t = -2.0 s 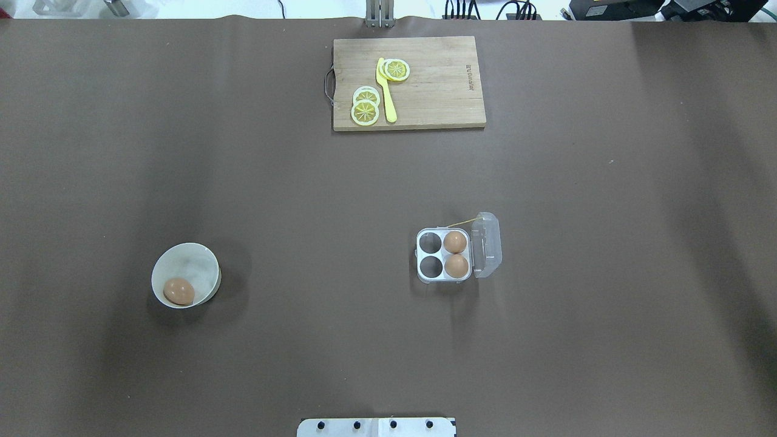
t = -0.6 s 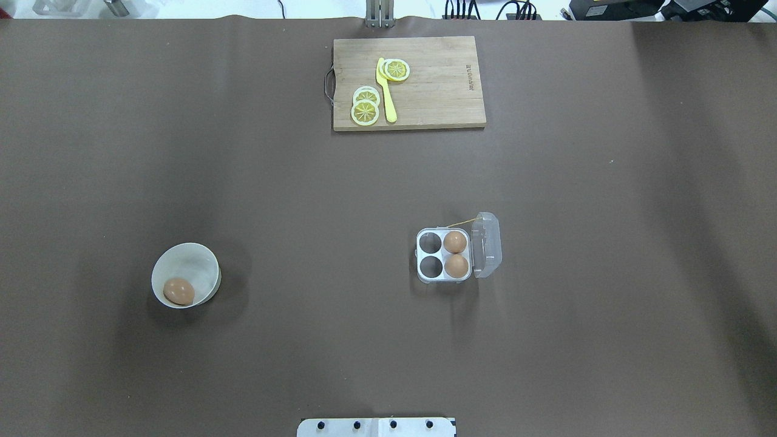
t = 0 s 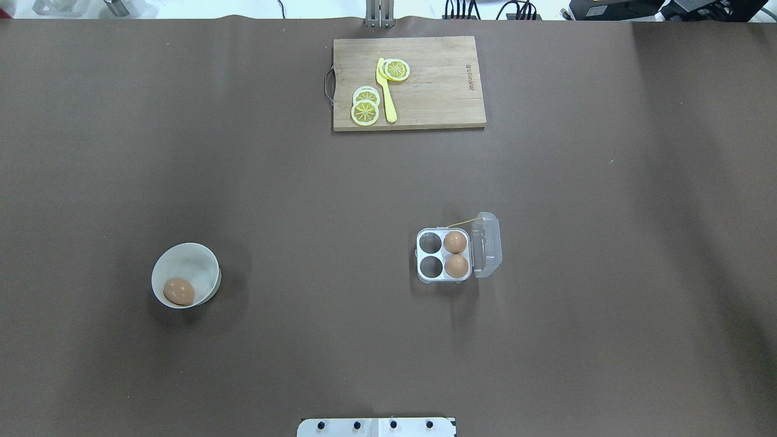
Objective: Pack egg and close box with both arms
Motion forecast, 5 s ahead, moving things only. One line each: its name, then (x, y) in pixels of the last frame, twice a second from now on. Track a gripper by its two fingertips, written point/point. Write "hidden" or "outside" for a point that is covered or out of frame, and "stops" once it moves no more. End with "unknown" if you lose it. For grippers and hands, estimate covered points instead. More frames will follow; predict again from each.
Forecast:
brown egg: (178, 290) (178, 290) (178, 290) (178, 290) (178, 290) (179, 290) (181, 290) (187, 289) (192, 282) (193, 266) (194, 250)
robot's left gripper: outside outside/(1, 152) (67, 180)/(98, 197) (124, 240)/(165, 237) (152, 270)/(192, 255) (161, 286)/(201, 271) (170, 289)/(208, 273) (172, 290)/(210, 275) (179, 287)/(214, 273) (190, 284)/(211, 276) (188, 252)/(209, 247)
robot's right gripper: outside (767, 172)/outside (724, 167)/(766, 148) (717, 167)/(759, 149) (717, 167)/(759, 149) (715, 168)/(757, 149) (712, 167)/(755, 149) stops

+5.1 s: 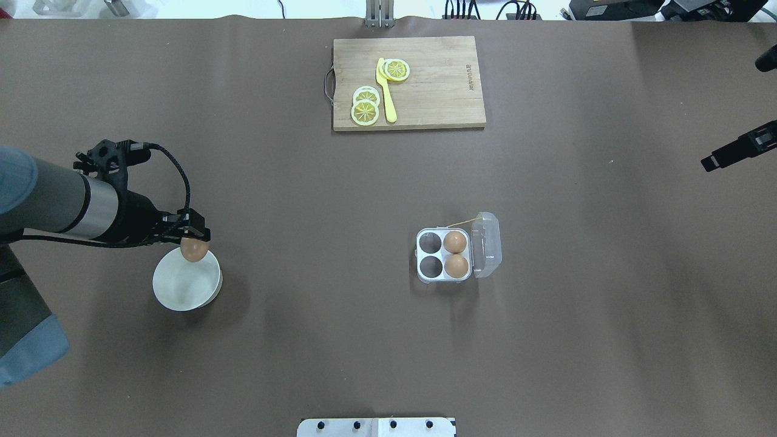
brown egg: (194, 246) (262, 205) (337, 195) (387, 223) (431, 244) (436, 245) (434, 248) (436, 255) (438, 261) (434, 264) (431, 267)
robot's left gripper: (189, 240)/(210, 236) (258, 184)/(279, 187) (330, 185)/(349, 194) (382, 215)/(399, 229) (425, 233)/(441, 247) (430, 233)/(446, 248) (429, 238)/(445, 252) (430, 245)/(446, 259) (434, 251)/(450, 265) (436, 247)/(457, 266) (437, 240)/(460, 260)

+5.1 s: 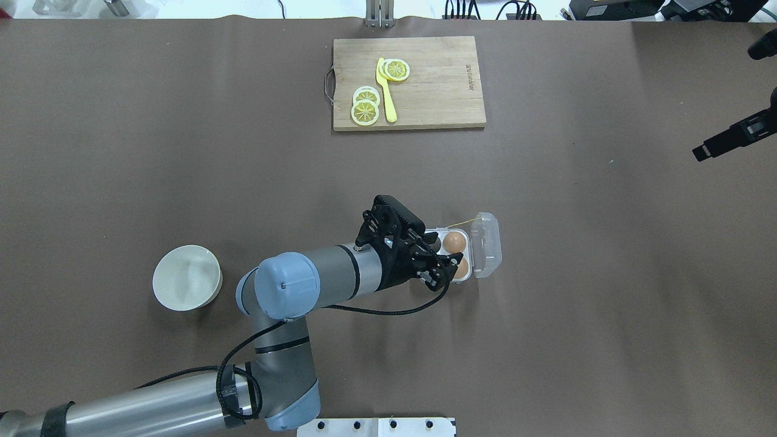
robot's left gripper: (437, 236)/(460, 255) (427, 203)/(447, 212) (374, 174)/(405, 179) (250, 141)/(284, 137) (145, 122)/(178, 113) (109, 124)/(141, 116) (106, 124)/(139, 117) (84, 112)/(118, 104) outside/(26, 96) outside outside
robot's right gripper: (699, 154)/(741, 136) (688, 153)/(731, 137) (637, 161)/(681, 152) (586, 184)/(616, 181) (547, 209)/(547, 209) (495, 239)/(495, 239) (453, 254)/(453, 254) (436, 232)/(436, 232) (449, 199)/(449, 199) (480, 157)/(508, 160) (533, 113)/(586, 114)

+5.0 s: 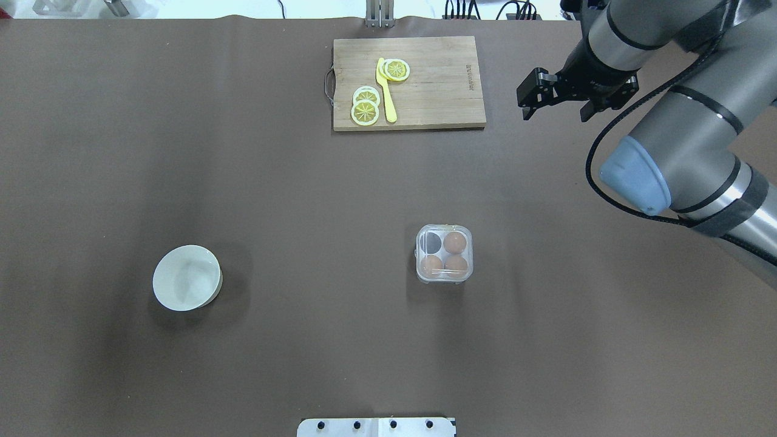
robot's right gripper: (530, 116)/(582, 117) (590, 83)/(642, 81) (667, 76)/(719, 72) (761, 101)/outside outside outside stops

